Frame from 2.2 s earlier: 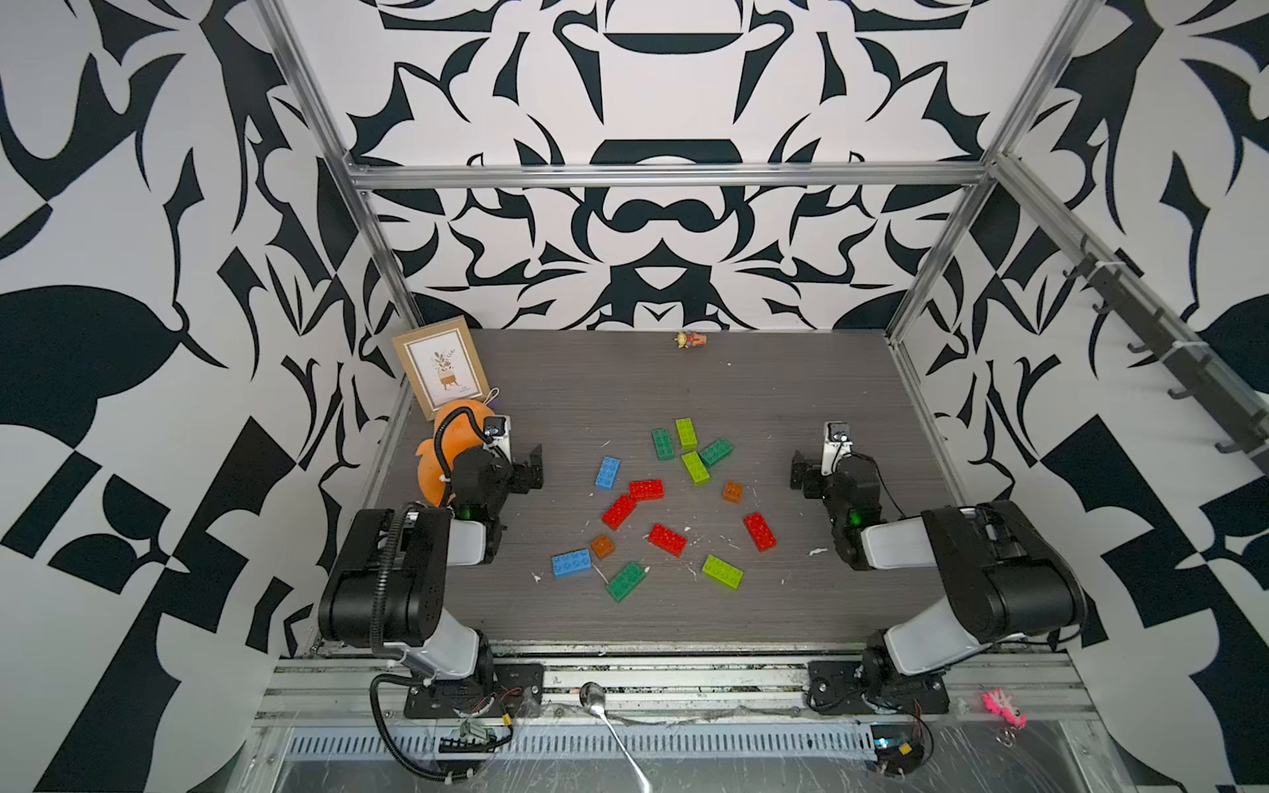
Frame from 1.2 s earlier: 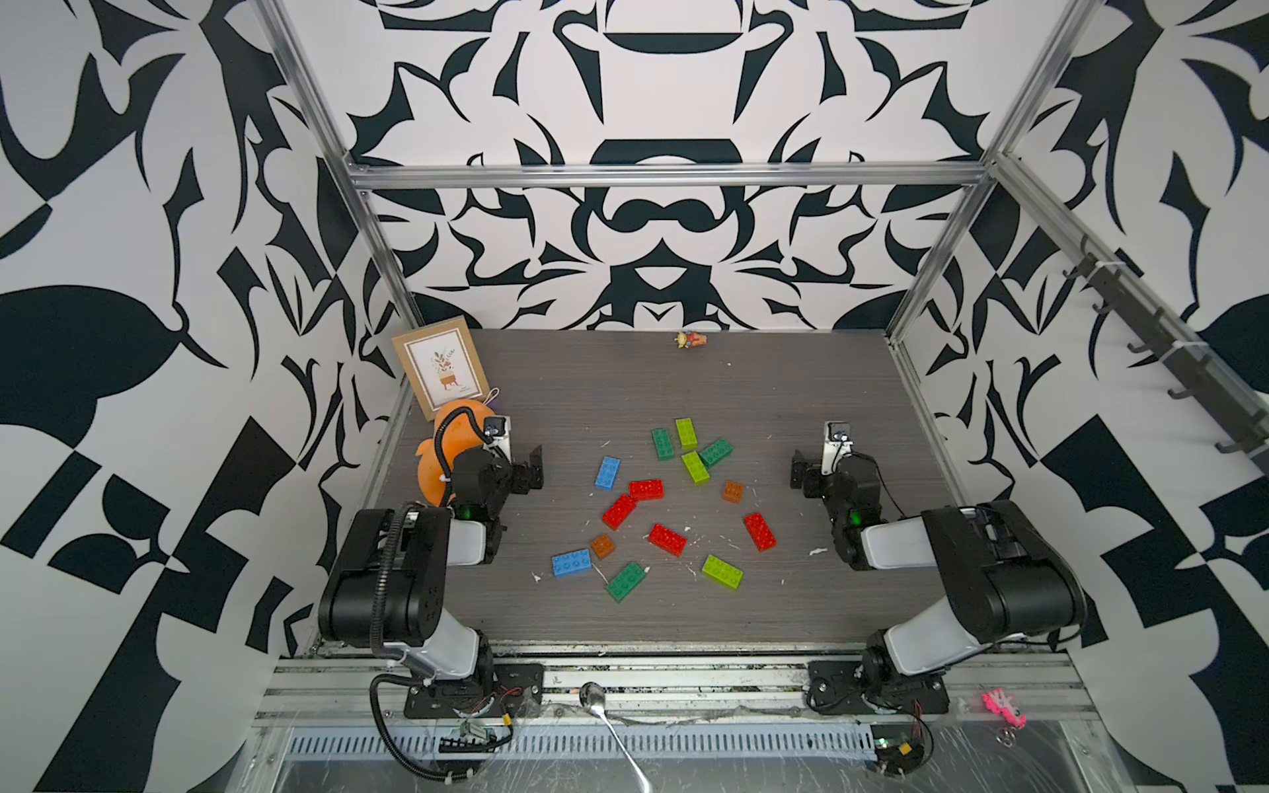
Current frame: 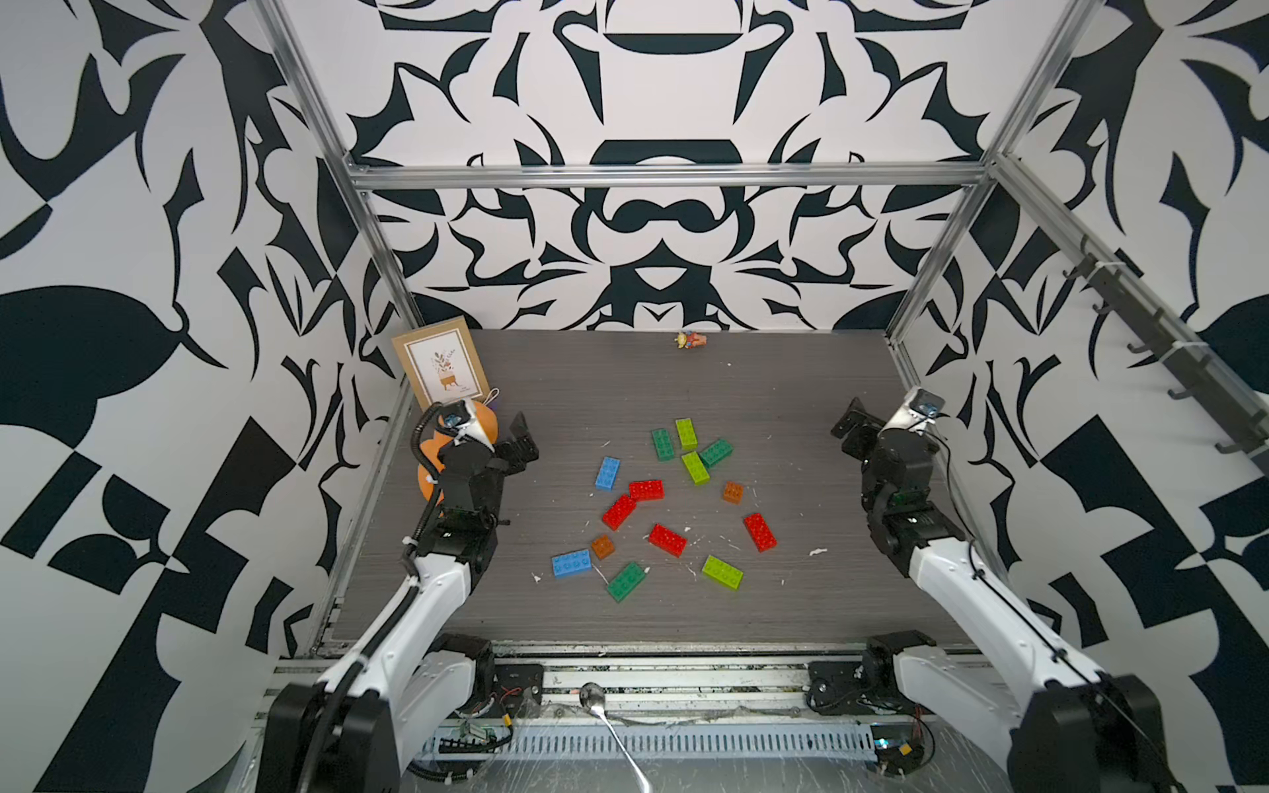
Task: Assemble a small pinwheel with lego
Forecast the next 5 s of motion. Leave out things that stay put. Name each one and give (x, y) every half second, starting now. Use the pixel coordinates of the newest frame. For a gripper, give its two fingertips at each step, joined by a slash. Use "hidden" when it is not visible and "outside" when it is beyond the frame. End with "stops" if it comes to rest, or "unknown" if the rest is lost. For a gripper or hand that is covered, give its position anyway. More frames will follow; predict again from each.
lime green lego brick: (722, 571) (722, 571) (722, 571) (722, 571) hidden hidden hidden hidden (725, 484) stops
robot's left gripper: (469, 431)/(520, 415) (531, 476)/(565, 459) (641, 537)/(679, 549) (642, 520)/(681, 534) (639, 516)/(679, 530) (625, 510)/(668, 524) stops
robot's right gripper: (858, 401)/(908, 427) (760, 474)/(804, 480) (712, 593)/(755, 570) (711, 593)/(744, 573) (709, 573)/(740, 558) (710, 569)/(723, 563) (706, 530)/(721, 527) (711, 493)/(725, 492) (718, 478)/(732, 477) (709, 485)/(723, 484) (704, 490)/(728, 487)

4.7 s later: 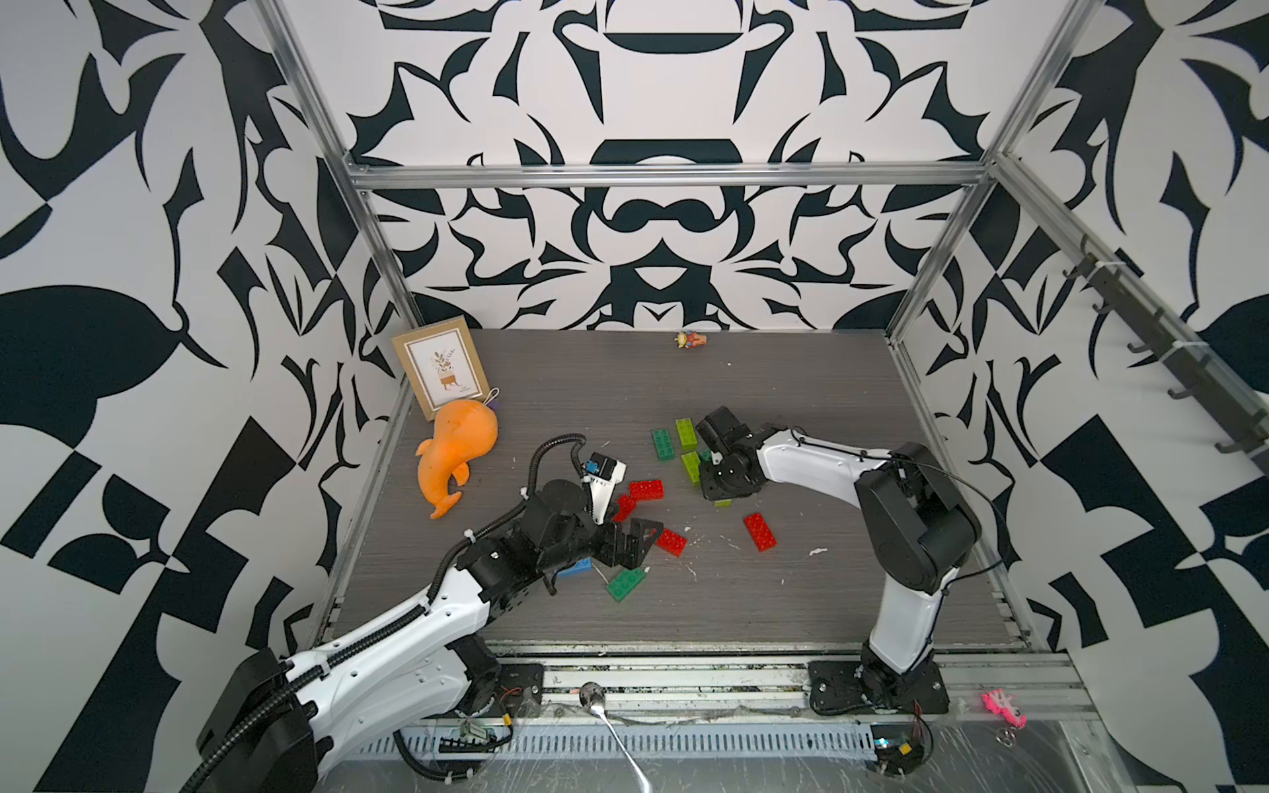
robot's right gripper: (708, 487)/(722, 485) (700, 481)/(724, 478) (678, 470)/(701, 466) (678, 466)/(698, 462) (675, 468)/(699, 463) (671, 463)/(691, 458) (673, 463)/(690, 459) (682, 462)/(696, 459) (729, 524)/(744, 522) (722, 540)/(736, 538) (716, 528)/(731, 527)

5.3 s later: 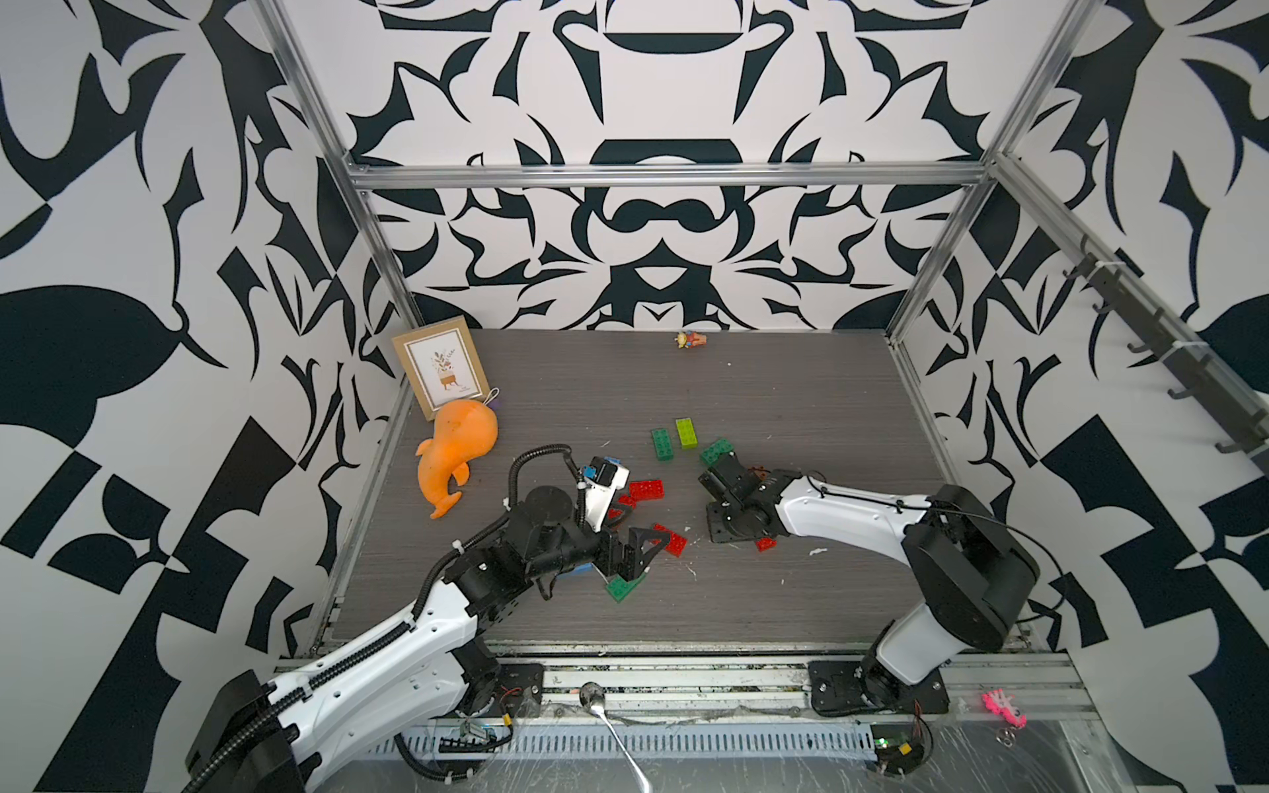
red lego brick: (759, 531) (759, 531) (759, 531) (759, 531) (759, 531) (760, 531) (761, 530) (763, 530) (763, 528) (753, 515) (738, 499)
robot's left gripper: (633, 511)/(669, 538) (633, 512)/(670, 538) (634, 511)/(670, 538) (634, 511)/(670, 538) (634, 511)/(670, 538) (661, 531)/(696, 561) (694, 544)/(731, 587) (690, 542)/(727, 587) (693, 546)/(728, 591) (681, 537)/(717, 583) (666, 531)/(700, 572)
robot's right gripper: (717, 525)/(731, 524) (716, 523)/(734, 521) (716, 520)/(733, 519) (713, 518)/(731, 516) (701, 514)/(737, 510) (748, 497)/(785, 499) (752, 534)/(774, 535) (749, 526)/(771, 526) (752, 524)/(767, 524) (738, 506)/(752, 506) (722, 499)/(736, 497)

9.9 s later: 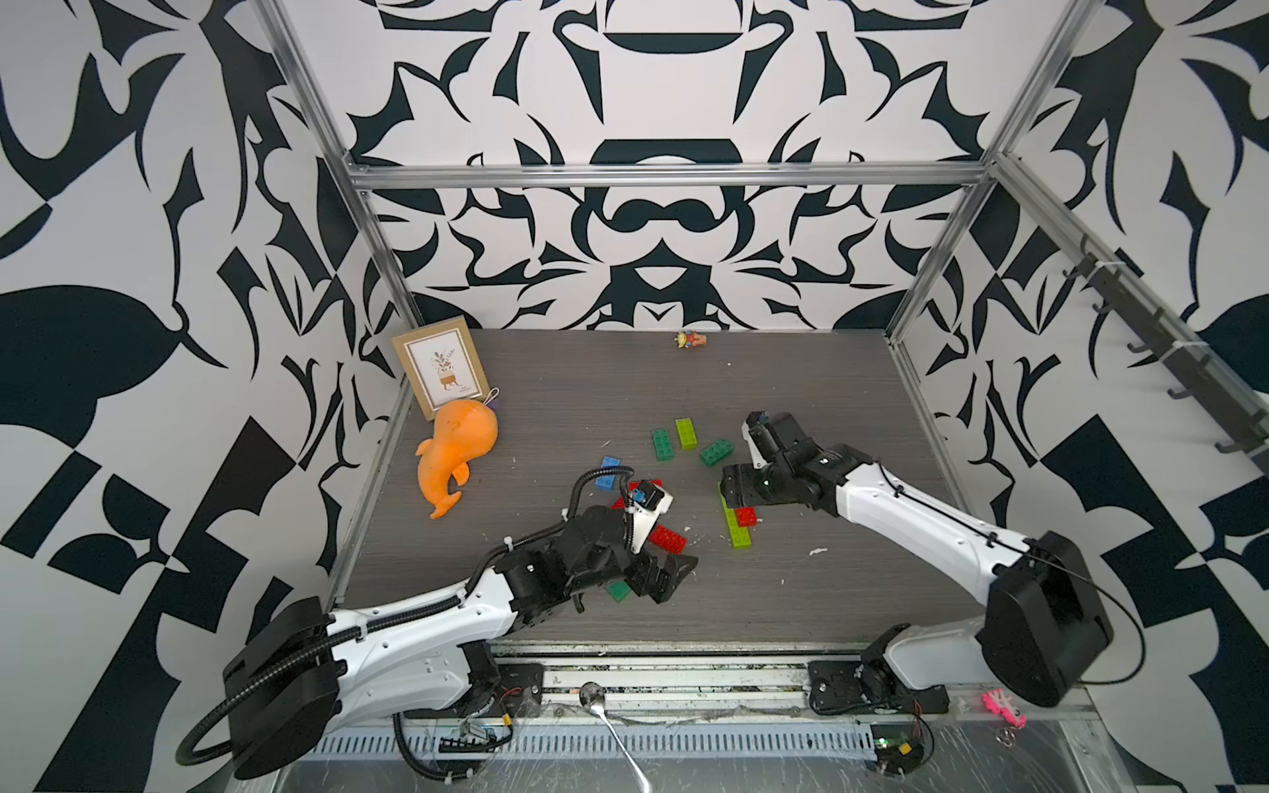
dark green lego brick: (716, 452) (716, 452) (716, 452) (716, 452) (717, 452) (721, 454) (722, 472) (718, 494) (702, 523) (698, 535) (715, 520)
robot's left gripper: (657, 526)/(696, 561) (669, 490)/(710, 508) (693, 464)/(724, 484) (696, 451)/(720, 469) (703, 454)/(720, 469) (710, 457)/(720, 467) (711, 471)/(721, 482) (700, 496)/(712, 507) (669, 524)/(681, 536) (688, 543)/(697, 559) (706, 521)/(712, 537)

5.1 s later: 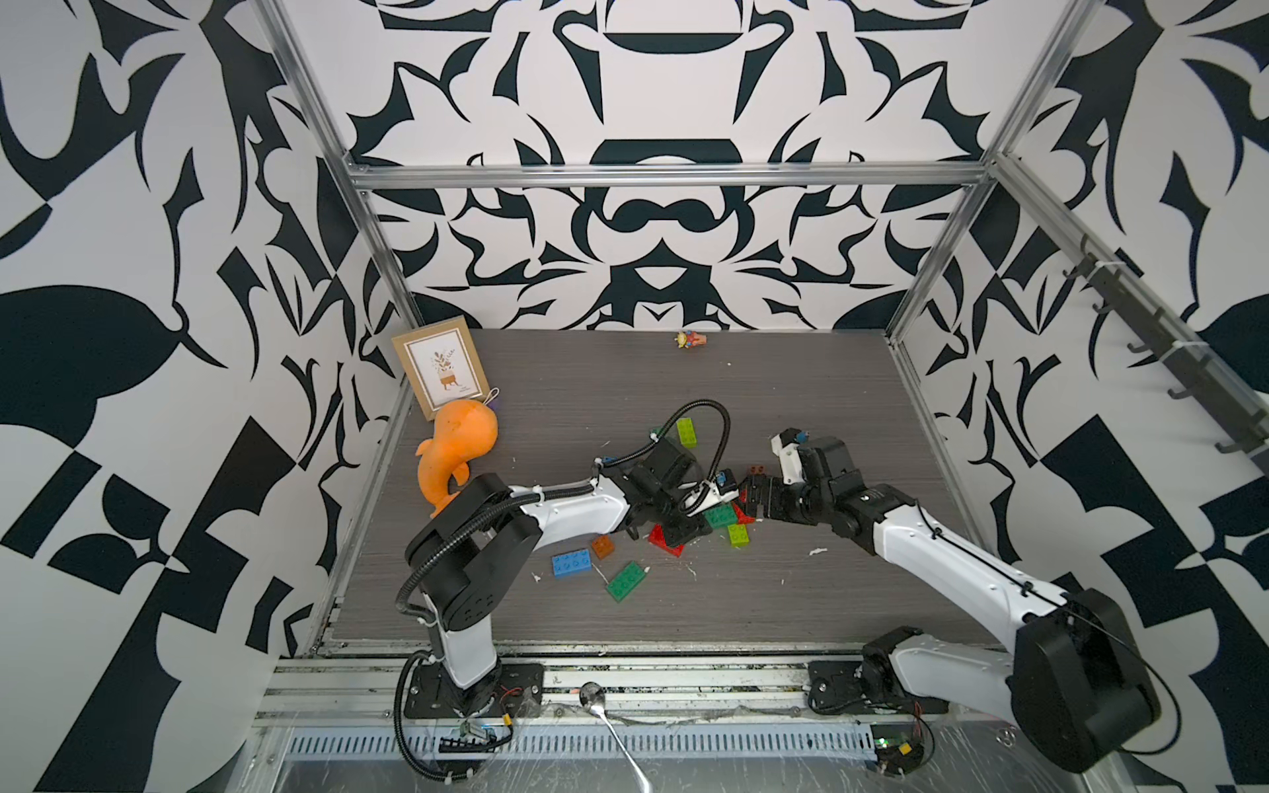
robot's left gripper: (704, 516)/(710, 532) (708, 514)/(713, 530) (708, 513)/(713, 528) (708, 514)/(713, 529) (710, 513)/(715, 528) (709, 505)/(717, 522) (710, 497)/(720, 518) (661, 453)/(696, 489) (596, 498)/(638, 504) (585, 534)/(628, 532) (588, 540)/(632, 541)
robot's right gripper: (732, 493)/(771, 499) (734, 501)/(772, 506) (737, 510)/(773, 514) (739, 507)/(771, 511) (740, 506)/(768, 511) (739, 501)/(762, 507) (737, 497)/(759, 503) (732, 490)/(767, 500) (727, 511)/(766, 516) (723, 520)/(759, 526) (705, 524)/(738, 526)

